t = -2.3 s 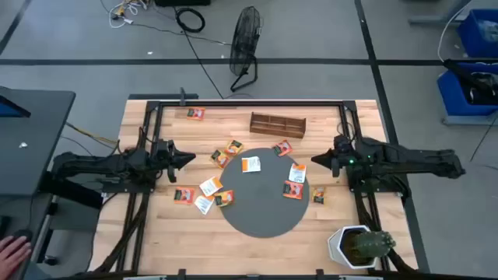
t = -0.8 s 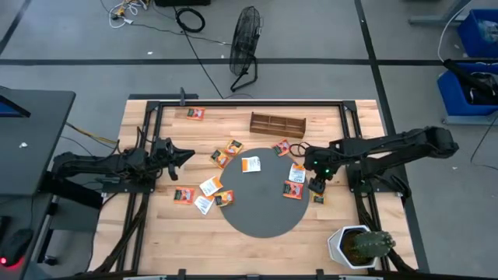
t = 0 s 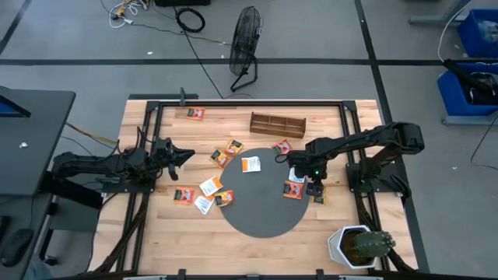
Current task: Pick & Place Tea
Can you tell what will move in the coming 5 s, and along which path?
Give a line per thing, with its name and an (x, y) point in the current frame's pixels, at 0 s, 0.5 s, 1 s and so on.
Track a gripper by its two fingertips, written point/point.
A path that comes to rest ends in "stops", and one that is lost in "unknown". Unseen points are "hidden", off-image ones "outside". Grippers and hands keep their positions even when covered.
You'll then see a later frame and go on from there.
yellow tea packet: (318, 195) (318, 195) (322, 197) (286, 168) (250, 138) (221, 114) (217, 109) (215, 107) (216, 107) (219, 114) (222, 135)
robot's left gripper: (195, 152)/(195, 153) (195, 152)/(195, 153) (195, 152)/(195, 153) (194, 149)/(194, 150) (178, 130)/(179, 131) (181, 121)/(186, 130) (202, 111)/(209, 121) (210, 105)/(216, 114) (212, 108)/(213, 110) (213, 113)/(213, 113) (218, 136)/(218, 136)
robot's right gripper: (316, 192)/(319, 182) (317, 195)/(319, 186) (321, 192)/(321, 192) (305, 180)/(305, 180) (245, 119)/(245, 119) (223, 112)/(223, 112) (217, 104)/(217, 104) (217, 104)/(217, 104) (218, 104)/(218, 104) (218, 111)/(221, 105) (230, 119)/(231, 107)

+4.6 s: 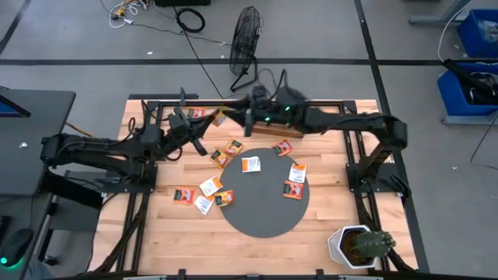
yellow tea packet: (219, 116) (223, 140) (224, 143) (225, 146) (227, 143) (237, 124) (251, 120) (261, 112) (260, 115) (260, 117) (260, 119)
robot's left gripper: (214, 117)/(214, 117) (218, 137)/(218, 137) (218, 142)/(219, 142) (219, 144)/(219, 144) (219, 145)/(219, 145) (218, 143)/(220, 148) (218, 144)/(220, 148) stops
robot's right gripper: (223, 110)/(226, 102) (230, 122)/(231, 111) (223, 148)/(221, 137) (225, 146)/(224, 139) (227, 139)/(227, 139) (242, 118)/(242, 118) (257, 115)/(257, 115) (267, 109)/(267, 109) (264, 112)/(264, 112) stops

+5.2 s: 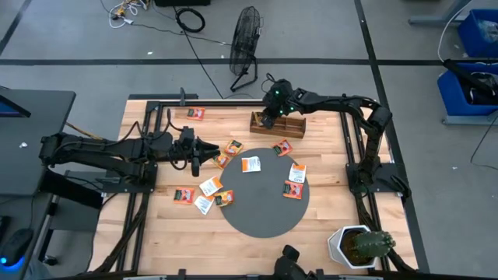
red-orange tea packet: (195, 114) (195, 114) (195, 114) (195, 114) (195, 114) (195, 114) (195, 114) (195, 114) (198, 113) (202, 113) (206, 117)
robot's left gripper: (219, 147)/(220, 151) (219, 147)/(220, 151) (206, 119)/(209, 120) (200, 104)/(205, 106) (196, 107)/(207, 111) (195, 117)/(204, 121) (197, 115)/(206, 119) (196, 115)/(205, 118) (203, 118)/(204, 118) (210, 109)/(210, 109) (209, 103)/(209, 103)
robot's right gripper: (261, 116)/(264, 112) (256, 110)/(258, 105) (257, 116)/(257, 112) (246, 131)/(246, 127) (243, 139)/(243, 135) (236, 138)/(236, 134) (235, 141)/(235, 136) (235, 141)/(235, 136) (234, 138)/(234, 133) (236, 129)/(237, 124) (235, 123)/(234, 119)

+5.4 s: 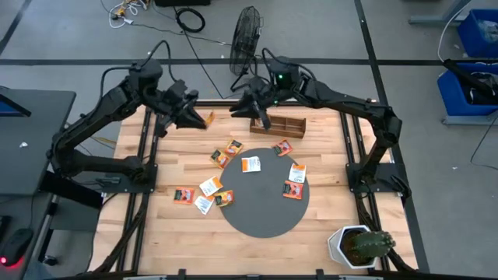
red-orange tea packet: (209, 120) (222, 132) (223, 133) (223, 133) (223, 133) (223, 133) (224, 136) (225, 138) (230, 141) (230, 122) (231, 105)
robot's left gripper: (207, 126)/(207, 126) (217, 138)/(217, 138) (219, 139)/(218, 139) (219, 139)/(218, 139) (219, 139)/(218, 139) (221, 139)/(221, 139) (222, 139)/(221, 140) (224, 135)/(222, 137) (225, 123)/(223, 126) (228, 126)/(227, 128) (220, 111)/(220, 116)
robot's right gripper: (231, 117)/(229, 112) (227, 131)/(221, 117) (228, 137)/(222, 125) (226, 133)/(223, 125) (228, 135)/(224, 125) (226, 133)/(223, 126) (227, 134)/(227, 133) (232, 138)/(232, 138) (240, 141)/(240, 141) (241, 119)/(241, 119) (239, 109)/(239, 109)

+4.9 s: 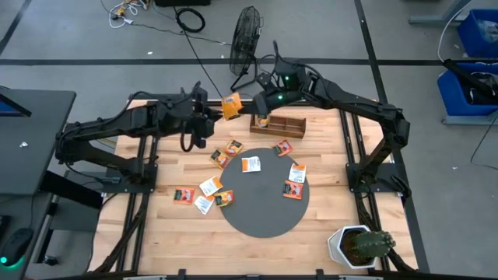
red-orange tea packet: (231, 107) (229, 100) (229, 99) (229, 101) (229, 104) (229, 119) (230, 133) (230, 137) (230, 139) stops
robot's left gripper: (222, 111)/(222, 114) (219, 102)/(219, 116) (222, 96)/(223, 108) (223, 96)/(224, 105) (222, 99)/(222, 100) (226, 122)/(226, 122) (226, 135)/(226, 135) (224, 142)/(224, 142) (221, 144)/(221, 145) stops
robot's right gripper: (238, 111)/(238, 111) (238, 107)/(238, 107) (234, 101)/(234, 101) (233, 105)/(233, 105) (234, 106)/(234, 106) (241, 109)/(240, 109) (236, 127)/(235, 118) (234, 134)/(233, 124) (227, 146)/(226, 137) (226, 143)/(225, 139) (231, 138)/(231, 138)

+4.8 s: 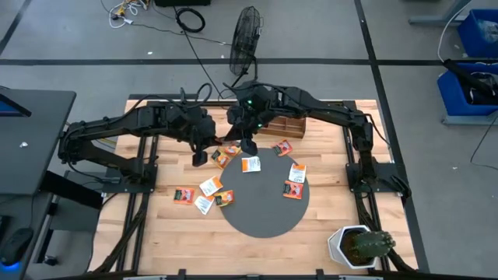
red-orange tea packet: (230, 141) (241, 129) (261, 121) (272, 121) stops
robot's left gripper: (221, 142)/(221, 143) (217, 142)/(217, 146) (217, 138)/(218, 141) (234, 135)/(234, 138) (240, 140)/(239, 144) (241, 139)/(240, 143) (240, 141)/(240, 144) (224, 147)/(224, 150) (202, 159)/(204, 166) (192, 182)/(193, 190) (189, 188)/(189, 195)
robot's right gripper: (226, 141)/(226, 141) (239, 125)/(239, 125) (265, 117)/(265, 117) (277, 117)/(277, 117) (278, 117)/(278, 117) (278, 116)/(278, 116) (278, 116)/(280, 113) (275, 108)/(278, 102) (260, 138)/(262, 132) (257, 150)/(258, 144) (255, 150)/(258, 144)

